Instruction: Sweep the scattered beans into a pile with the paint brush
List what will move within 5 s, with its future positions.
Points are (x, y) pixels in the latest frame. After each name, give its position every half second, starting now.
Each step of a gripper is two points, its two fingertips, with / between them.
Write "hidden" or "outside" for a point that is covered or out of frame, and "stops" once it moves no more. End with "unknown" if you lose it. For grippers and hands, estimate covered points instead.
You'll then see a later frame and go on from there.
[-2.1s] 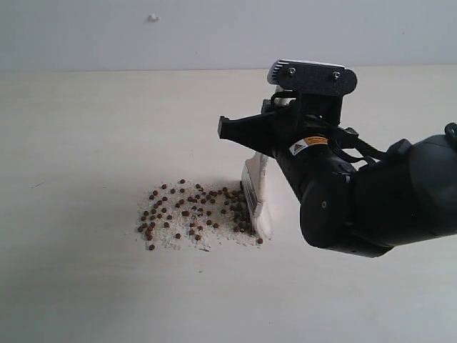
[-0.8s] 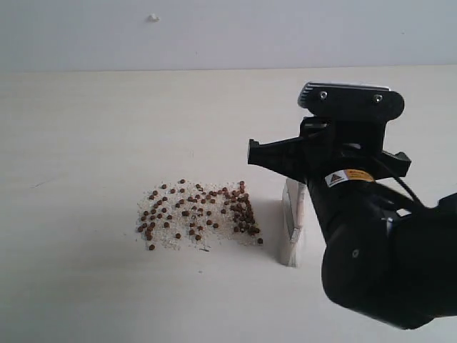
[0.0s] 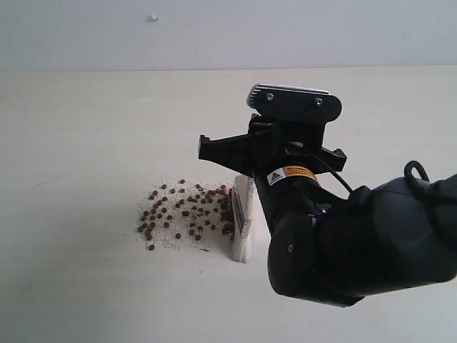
wooden-handled paint brush: (248, 197) (251, 197) (256, 181) (267, 161) (260, 157) (247, 156) (239, 153) (255, 144) (243, 151) (181, 174) (133, 189)
robot's right gripper: (254, 122)/(262, 123) (255, 122)/(264, 123) (261, 107)/(270, 108) (276, 83)/(286, 83) (297, 70)/(307, 70) (263, 94)/(272, 93) (225, 98)/(233, 97) (227, 64)/(236, 63) (233, 70)/(243, 70) (175, 102)/(185, 102) (105, 118)/(116, 118)

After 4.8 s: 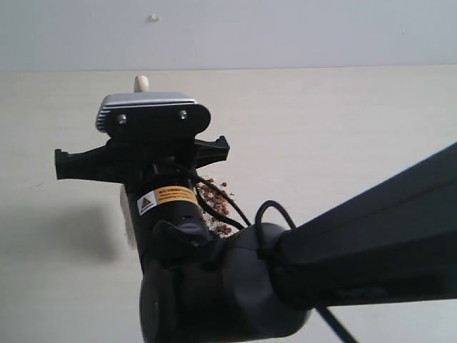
wooden-handled paint brush: (137, 179) (127, 204) (149, 199) (165, 191) (160, 175) (152, 156) (141, 143) (142, 164) (168, 146) (194, 129) (219, 111)
brown beans with white grains: (186, 214) (186, 214) (199, 214) (209, 214) (209, 214) (209, 214) stops
robot's right gripper: (131, 105)/(141, 105) (111, 131)/(121, 131) (148, 133)/(157, 131) (152, 132)/(161, 129) (146, 110)/(156, 108) (152, 78)/(162, 79) (142, 81)/(151, 82) (164, 104)/(172, 106) (203, 102)/(211, 103) (184, 65)/(193, 66) (208, 40)/(217, 36)

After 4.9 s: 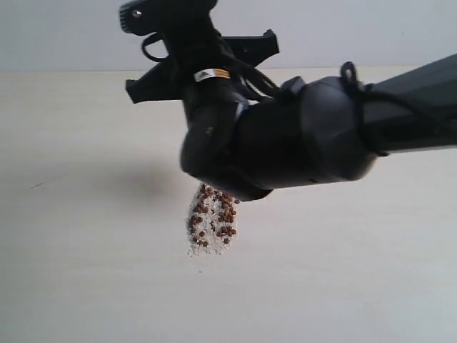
wooden-handled paint brush: (214, 114) (239, 99) (248, 94) (234, 102) (230, 114) (234, 125) (226, 136) (216, 127) (211, 109) (204, 119) (211, 134)
robot's right gripper: (191, 39)/(199, 36) (226, 30)/(234, 27) (225, 33)/(228, 29) (209, 48)/(211, 44) (205, 70)/(206, 67) (206, 85)/(207, 82) (193, 92)/(194, 89) (178, 95)/(179, 92) (172, 57)/(173, 52) (175, 81)/(176, 77) (176, 101)/(176, 97)

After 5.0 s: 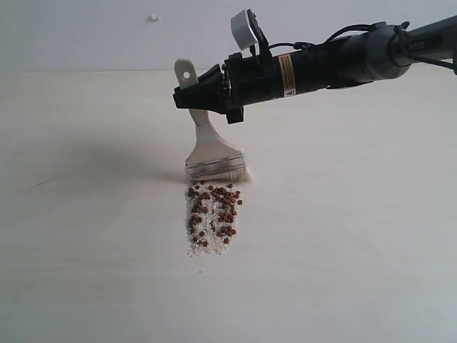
wooden-handled paint brush: (211, 134) (210, 133) (207, 118) (214, 120) (221, 163) (206, 197) (199, 208) (205, 205) (201, 191) (199, 181) (197, 153)
brown beans with white grains: (213, 217) (212, 218) (212, 218) (212, 218) (212, 218) (212, 218) (212, 218) (212, 217) (211, 210) stops
robot's right gripper: (176, 101)/(176, 97) (169, 105)/(169, 101) (164, 63)/(164, 58) (178, 57)/(180, 53) (196, 123)/(198, 118) (152, 161)/(154, 153) (154, 168)/(155, 161) (165, 160)/(166, 153) (165, 148)/(167, 142) (158, 141)/(160, 135) (152, 89)/(154, 84)

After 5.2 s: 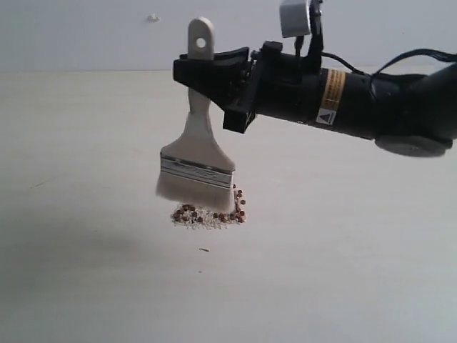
wooden-handled paint brush: (197, 136) (204, 137) (206, 141) (171, 143) (164, 167) (169, 173) (168, 167) (166, 163) (170, 168) (175, 174) (216, 142)
robot's right gripper: (176, 66)/(180, 62) (223, 54)/(228, 55) (220, 63)/(227, 65) (173, 53)/(184, 55) (159, 108)/(169, 108) (164, 110)/(174, 109) (152, 100)/(162, 99) (155, 100)/(165, 99) (165, 110)/(174, 109) (164, 111)/(173, 110) (149, 72)/(159, 71)

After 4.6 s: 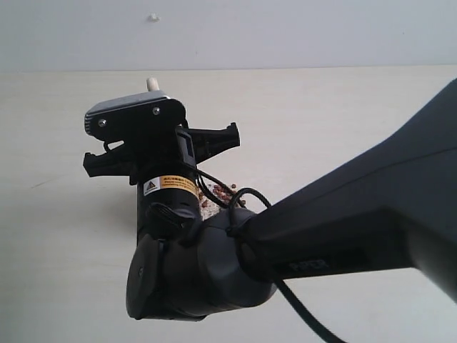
wooden-handled paint brush: (171, 170) (232, 132) (294, 95) (360, 80) (381, 82) (366, 106) (344, 141) (323, 175) (316, 196) (308, 214) (303, 222)
robot's right gripper: (158, 106)/(167, 104) (157, 63)/(168, 62) (267, 40)/(277, 35) (324, 6)/(333, 1) (364, 6)/(374, 4) (359, 4)/(366, 5) (301, 55)/(305, 56) (286, 111)/(289, 113) (282, 143)/(286, 145) (278, 128)/(290, 138) (316, 77)/(318, 78)

